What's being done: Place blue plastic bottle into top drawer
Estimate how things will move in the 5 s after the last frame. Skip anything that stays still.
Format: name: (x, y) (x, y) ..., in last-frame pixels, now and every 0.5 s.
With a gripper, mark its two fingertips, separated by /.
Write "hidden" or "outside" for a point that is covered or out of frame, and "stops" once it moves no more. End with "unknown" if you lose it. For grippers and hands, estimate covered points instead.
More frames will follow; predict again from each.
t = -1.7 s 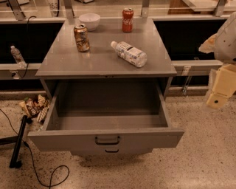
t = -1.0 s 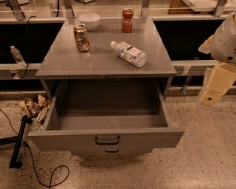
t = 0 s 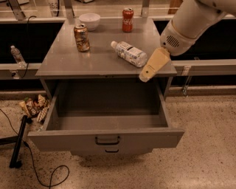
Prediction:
clear plastic bottle with blue and white label: (130, 54) (130, 54) (130, 54) (130, 54) (130, 54) (130, 54) (130, 54) (130, 54) (130, 55) (128, 57) (126, 63)
robot gripper: (143, 79)/(162, 43) (141, 78)/(159, 42) (138, 76)/(156, 42) (134, 74)/(152, 41) (127, 68)/(145, 39) (121, 64)/(139, 38) (120, 63)/(137, 39) (121, 62)/(136, 41) (125, 62)/(135, 47) (128, 64)/(134, 52) (129, 70)/(134, 58)

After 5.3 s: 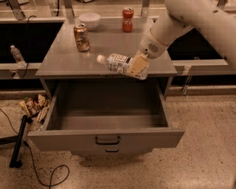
clear plastic bottle with blue and white label: (124, 66) (120, 85) (118, 92) (115, 99) (111, 107) (110, 109) (108, 110) (108, 112) (106, 115) (107, 116) (108, 117)
robot gripper: (131, 74)/(134, 61) (129, 94)/(130, 79) (129, 102)/(129, 86) (125, 109)/(125, 92) (122, 117)/(120, 100) (120, 118)/(118, 101) (118, 118)/(116, 102) (116, 120)/(115, 105) (115, 123)/(114, 107) (116, 122)/(115, 105) (116, 121)/(116, 103)

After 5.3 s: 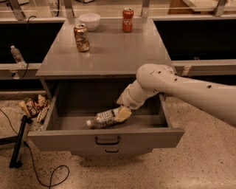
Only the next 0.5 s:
robot gripper: (117, 120)/(117, 102) (125, 108)/(123, 101)

